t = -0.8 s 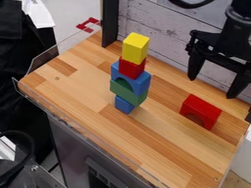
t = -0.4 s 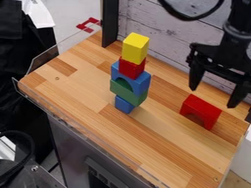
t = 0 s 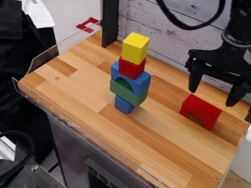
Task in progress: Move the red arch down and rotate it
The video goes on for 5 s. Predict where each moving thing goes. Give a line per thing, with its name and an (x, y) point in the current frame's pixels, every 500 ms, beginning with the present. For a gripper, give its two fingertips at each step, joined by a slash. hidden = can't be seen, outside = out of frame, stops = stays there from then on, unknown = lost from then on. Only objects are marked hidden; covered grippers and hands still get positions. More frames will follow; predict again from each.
red arch block: (201, 112) (201, 112) (201, 112) (201, 112) (201, 112) (201, 112) (201, 112) (201, 112) (201, 108) (203, 98) (191, 102)
black robot gripper: (193, 92)/(229, 106) (193, 94)/(223, 97) (193, 97)/(217, 89) (193, 99)/(211, 81) (197, 103)/(212, 83) (196, 111)/(211, 89) (197, 117)/(213, 94) (198, 121)/(211, 101) (196, 119)/(210, 103) (191, 106)/(212, 99) (175, 106)/(202, 108)

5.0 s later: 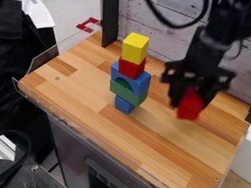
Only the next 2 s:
red arch block: (191, 102) (185, 130) (183, 143) (187, 135) (191, 128)
black robot gripper: (175, 106)/(202, 108) (169, 131)/(195, 139) (167, 143)/(193, 155) (171, 135)/(196, 148) (176, 128)/(198, 141)

